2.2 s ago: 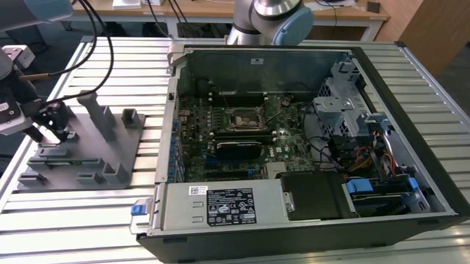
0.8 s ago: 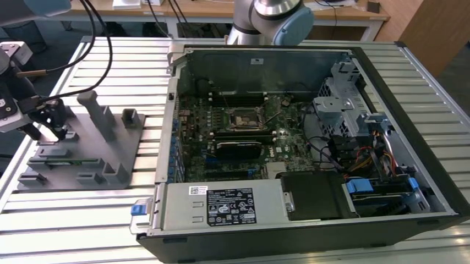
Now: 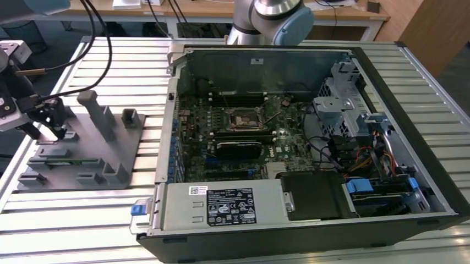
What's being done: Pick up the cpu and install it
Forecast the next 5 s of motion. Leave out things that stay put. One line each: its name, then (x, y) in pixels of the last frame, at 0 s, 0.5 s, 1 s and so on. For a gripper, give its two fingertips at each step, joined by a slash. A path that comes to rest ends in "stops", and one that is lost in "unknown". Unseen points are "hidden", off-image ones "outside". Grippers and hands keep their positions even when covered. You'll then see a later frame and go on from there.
silver square CPU: (48, 135) (48, 134) (47, 133) (46, 132) (45, 131) (44, 131) (44, 130) stops
gripper: (65, 140)/(44, 141) (64, 140)/(43, 141) (64, 139)/(43, 140) (63, 138)/(42, 139) (62, 137)/(41, 138) (61, 136)/(40, 137) (61, 135)/(39, 136) stops

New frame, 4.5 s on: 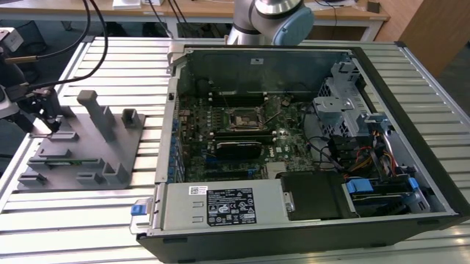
silver square CPU: (42, 128) (41, 128) (41, 127) (40, 126) (39, 125) (38, 124) (37, 123) (36, 122) (34, 120) (33, 119) (32, 117)
gripper: (59, 134)/(38, 135) (59, 133)/(37, 134) (58, 132)/(36, 133) (57, 131)/(36, 132) (57, 131)/(35, 132) (56, 130)/(34, 131) (55, 129)/(33, 130) (54, 128)/(32, 129) (53, 126)/(31, 127) stops

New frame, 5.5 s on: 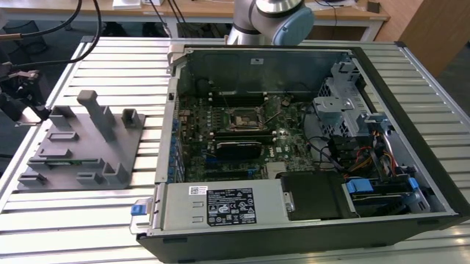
silver square CPU: (30, 116) (28, 114) (26, 112) (24, 110) (22, 107) (20, 105) (18, 103) (16, 102) (14, 100) (13, 98) (11, 96)
gripper: (49, 122)/(26, 123) (47, 120)/(24, 121) (46, 118)/(23, 119) (44, 116)/(21, 117) (43, 114)/(19, 115) (41, 112)/(17, 113) (39, 110)/(15, 111) (39, 109)/(14, 110) (37, 107)/(13, 108) (36, 106)/(11, 107) (35, 104)/(10, 105)

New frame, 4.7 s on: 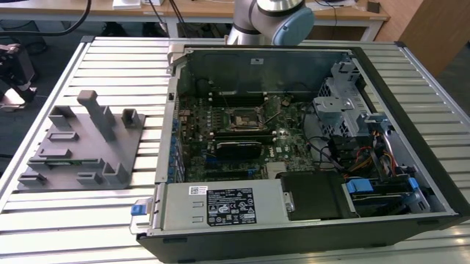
silver square CPU: (13, 98) (11, 96) (9, 94) (6, 91) (4, 89) (3, 87) (1, 85) (1, 83) (0, 81) hidden hidden
gripper: (35, 105)/(11, 106) (34, 103)/(9, 104) (32, 101)/(7, 102) (30, 98)/(5, 99) (29, 97)/(3, 98) (27, 95)/(2, 96) (26, 93)/outside (24, 91)/outside (23, 89)/outside (20, 86)/outside (18, 83)/outside

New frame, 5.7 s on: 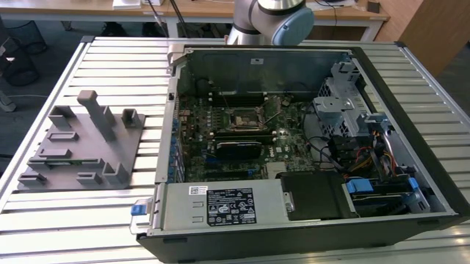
gripper: (13, 77)/outside (10, 72)/outside (9, 71)/outside (9, 71)/outside (10, 71)/outside (14, 71)/outside (18, 71)/outside (22, 71)/outside (25, 71)/outside (29, 71)/(1, 72) (33, 71)/(5, 72)

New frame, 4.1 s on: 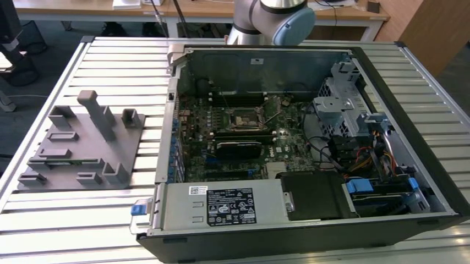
silver square CPU: (3, 62) (6, 62) (10, 62) (13, 62) (16, 62) (20, 62) (23, 62) (27, 62) (30, 62) (34, 62) (37, 62)
gripper: (26, 71)/outside (30, 71)/(2, 72) (34, 71)/(5, 72) (36, 71)/(8, 72) (40, 71)/(12, 72) (44, 71)/(16, 72) (48, 71)/(20, 72) (51, 71)/(23, 72) (54, 71)/(26, 71) (57, 71)/(29, 71) (60, 71)/(33, 71)

